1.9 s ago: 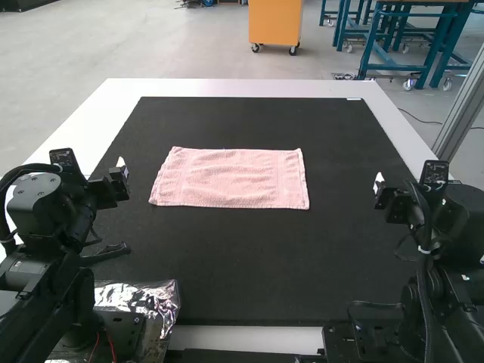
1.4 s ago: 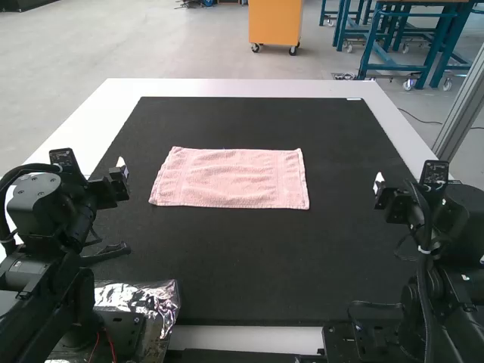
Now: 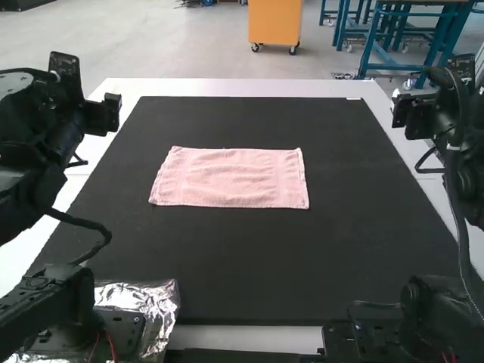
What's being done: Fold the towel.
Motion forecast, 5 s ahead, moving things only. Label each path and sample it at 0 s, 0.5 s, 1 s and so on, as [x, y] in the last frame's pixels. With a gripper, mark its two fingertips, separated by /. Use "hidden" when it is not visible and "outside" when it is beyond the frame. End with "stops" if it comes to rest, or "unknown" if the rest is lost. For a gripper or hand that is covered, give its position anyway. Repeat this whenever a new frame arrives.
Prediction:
pink towel: [231, 178] [231, 178] [231, 178] [231, 178] [231, 178] [231, 178] [230, 179] [225, 179] [221, 179] [219, 182] [221, 189]
robot's left gripper: [72, 82]/[118, 89] [119, 145]/[153, 143] [133, 152]/[164, 151] [145, 149]/[174, 150] [148, 156]/[176, 158] [150, 162]/[177, 163] [174, 164]/[175, 164] [167, 162]/[167, 162] [157, 152]/[157, 152] [154, 158]/[154, 158] [152, 181]/[153, 181]
robot's right gripper: [398, 91]/[451, 80] [324, 150]/[355, 144] [304, 152]/[331, 148] [296, 156]/[321, 151] [288, 163]/[312, 158] [287, 162]/[311, 157] [297, 160]/[297, 160] [295, 161]/[295, 161] [293, 148]/[293, 148] [297, 161]/[297, 161] [299, 182]/[299, 182]

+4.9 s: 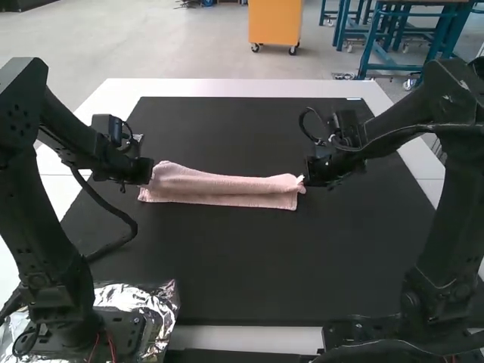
pink towel: [220, 188] [223, 191] [223, 191] [223, 191] [223, 190] [231, 188] [251, 182] [232, 183] [220, 184] [218, 185] [215, 186]
robot's left gripper: [153, 176]/[153, 176] [143, 189]/[158, 188] [127, 187]/[157, 184] [122, 163]/[153, 157] [122, 163]/[153, 158] [121, 160]/[152, 155] [121, 157]/[151, 152] [106, 156]/[138, 149] [95, 164]/[128, 157] stops
robot's right gripper: [299, 178]/[299, 178] [287, 194]/[305, 194] [286, 181]/[310, 181] [276, 184]/[300, 182] [278, 187]/[302, 184] [294, 192]/[294, 192] [308, 158]/[308, 158] [237, 170]/[237, 170] [208, 175]/[208, 175] [169, 179]/[193, 172] [202, 136]/[202, 136]

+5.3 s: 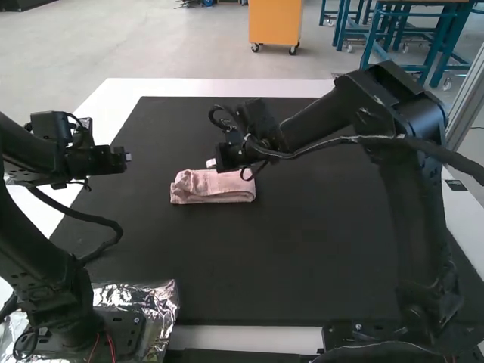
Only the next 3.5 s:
robot's left gripper: [97, 160]/[130, 155] [98, 160]/[131, 155] [98, 154]/[132, 149] [107, 108]/[143, 105] [68, 66]/[114, 63] [45, 80]/[96, 78] [44, 91]/[102, 98] [60, 128]/[110, 127]
robot's right gripper: [208, 161]/[208, 161] [208, 178]/[208, 178] [208, 182]/[209, 182] [247, 45]/[275, 47] [367, 18]/[411, 19] [455, 60]/outside [415, 102]/[479, 97] [414, 134]/[468, 142]

